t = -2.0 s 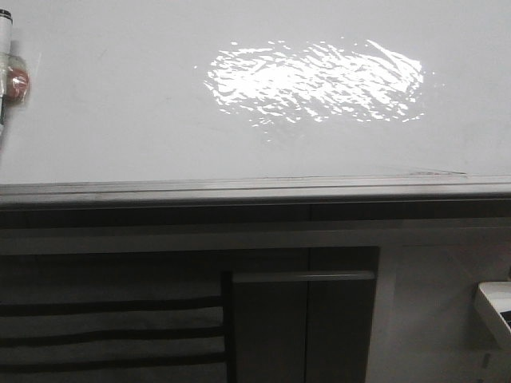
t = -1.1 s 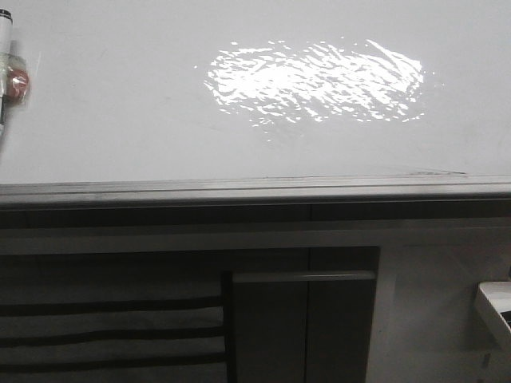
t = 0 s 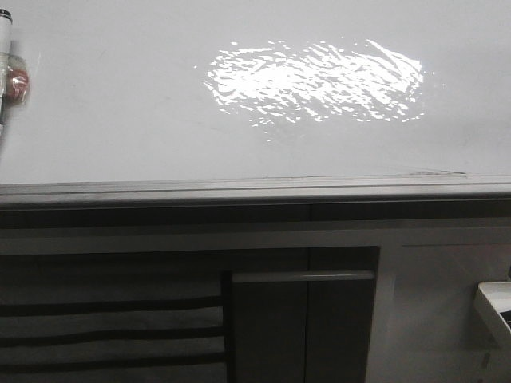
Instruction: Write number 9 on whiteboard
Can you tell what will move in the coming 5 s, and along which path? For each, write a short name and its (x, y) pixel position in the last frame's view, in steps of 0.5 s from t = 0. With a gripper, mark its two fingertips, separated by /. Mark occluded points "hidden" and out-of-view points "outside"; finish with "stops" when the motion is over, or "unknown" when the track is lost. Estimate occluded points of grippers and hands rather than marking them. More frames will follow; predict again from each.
white marker with taped red magnet: (6, 77) (6, 77) (6, 77) (6, 77) (6, 77) (6, 75) (7, 75) (19, 71) (50, 62) (80, 53) (117, 53)
left gripper: outside outside outside outside (14, 116)/(0, 118) (8, 105)/(8, 124) (9, 105)/(3, 124) (14, 106)/(10, 119) (26, 109)/(30, 106) (39, 112)/(50, 94) (63, 125)/(83, 95)

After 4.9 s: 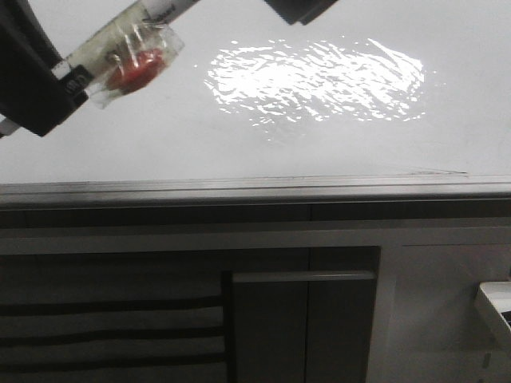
white marker with taped red magnet: (113, 51) (137, 61) (137, 61) (313, 28) (412, 35) (364, 42) (329, 51) (351, 57) (360, 68) (356, 74) (338, 31)
left gripper: (58, 122)/(78, 93) (80, 136)/(102, 104) (80, 136)/(102, 104) outside outside outside outside outside outside outside (162, 49)/(169, 19)
right gripper: (283, 14)/(306, 20) (184, 35)/(220, 46) (188, 31)/(219, 41) (367, 12)/(388, 15) (447, 16)/(474, 28) (386, 27)/(412, 37) (344, 38)/(369, 47) (366, 43)/(391, 51) (375, 55)/(401, 62) (382, 60)/(408, 64) (398, 14)/(416, 8)

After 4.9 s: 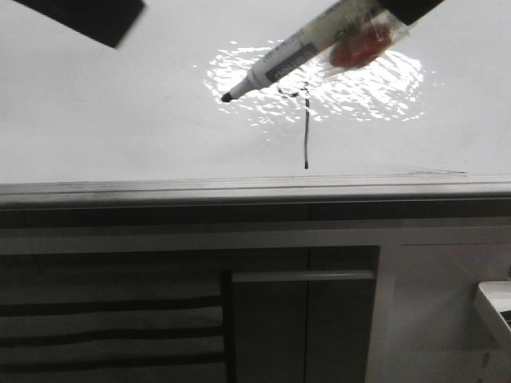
white marker with taped red magnet: (337, 30) (341, 36) (301, 43) (221, 49) (21, 53) (9, 75) (6, 80) stops
left gripper: (126, 34)/(137, 4) (307, 110)/(297, 78) (266, 108)/(261, 78) (189, 104)/(187, 70) (12, 96)/(9, 51) (15, 90)/(7, 113) outside outside outside outside outside
right gripper: (397, 14)/(415, 6) (402, 18)/(421, 13) (442, 8)/(466, 6) (475, 0)/(501, 0) outside outside outside outside outside outside outside

